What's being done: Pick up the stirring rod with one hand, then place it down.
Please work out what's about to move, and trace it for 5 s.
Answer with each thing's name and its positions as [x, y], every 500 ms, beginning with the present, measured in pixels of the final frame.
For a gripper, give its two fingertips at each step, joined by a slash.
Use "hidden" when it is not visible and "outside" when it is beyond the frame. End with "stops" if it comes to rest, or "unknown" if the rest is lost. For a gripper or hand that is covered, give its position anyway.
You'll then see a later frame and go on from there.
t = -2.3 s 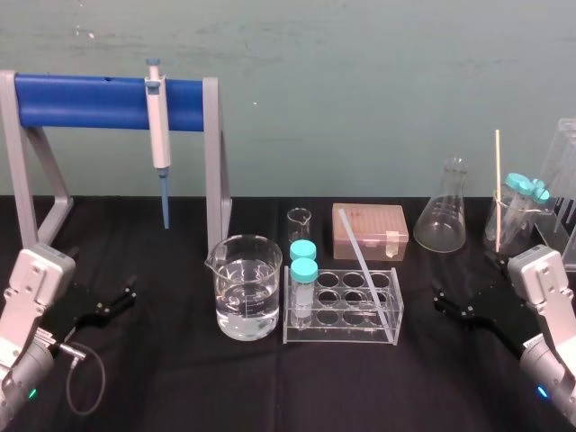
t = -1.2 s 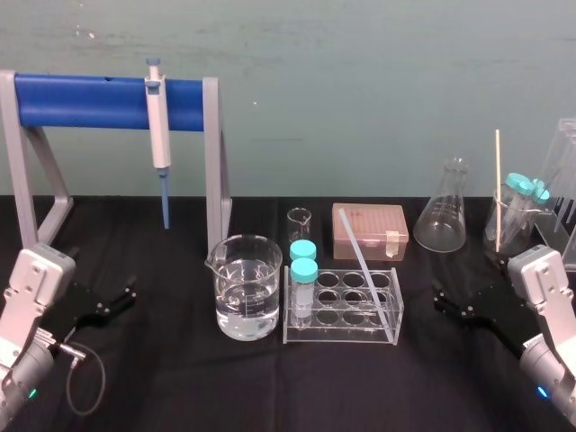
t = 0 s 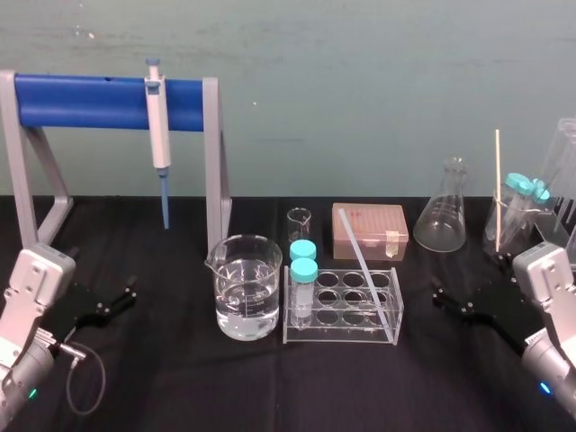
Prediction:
translucent white stirring rod: [366, 275] [366, 275] [366, 275] [366, 275] [366, 275] [366, 275] [366, 275] [367, 274] [369, 274] [366, 256] [365, 207]
robot's right gripper: [431, 276]/[480, 250] [397, 252]/[441, 221] [367, 251]/[403, 219] [345, 241]/[377, 211] [329, 238]/[356, 215] [327, 238]/[355, 217] [327, 238]/[354, 218] [332, 234]/[348, 222] [342, 230]/[345, 227] [342, 219]/[345, 216] [340, 167]/[343, 164]

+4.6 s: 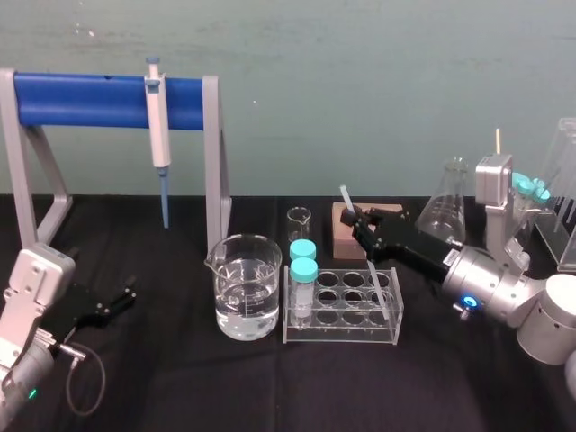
translucent white stirring rod: [365, 252] [365, 196] [382, 201] [398, 207] [408, 210] stops
robot's right gripper: [341, 210]/[344, 208] [345, 154]/[349, 151] [379, 141]/[383, 138] [400, 161]/[404, 158] [400, 165]/[404, 163] stops

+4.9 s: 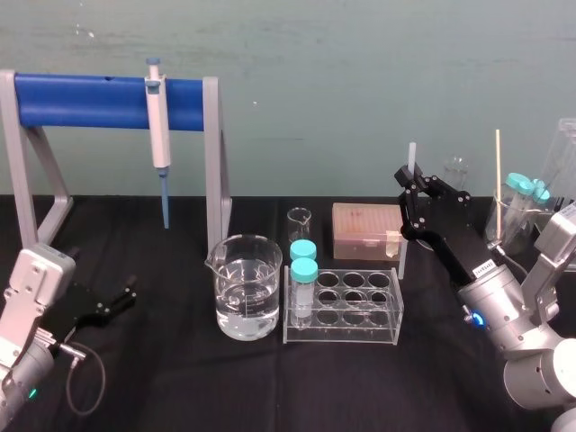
translucent white stirring rod: [407, 211] [407, 211] [407, 211] [406, 212] [399, 220] [392, 229] [388, 237] [384, 247] [380, 255] [377, 259] [370, 271]
robot's right gripper: [400, 165]/[405, 163] [400, 165]/[405, 163] [400, 165]/[405, 163] [399, 166]/[404, 164] [389, 177]/[393, 175] [386, 182]/[390, 180] [381, 190]/[385, 188] [376, 200]/[380, 199] [368, 211]/[371, 210] [365, 213]/[369, 212] [359, 213]/[373, 207]

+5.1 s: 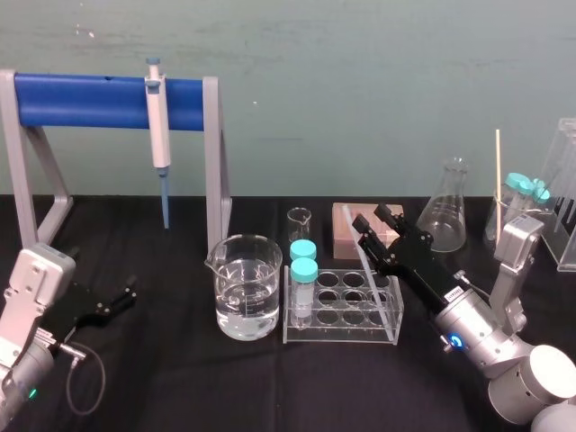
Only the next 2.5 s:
robot's right gripper: [357, 214]/[374, 206] [348, 218]/[382, 202] [355, 204]/[393, 186] [435, 159]/[483, 154] [451, 218]/[496, 222] [444, 227]/[490, 231]

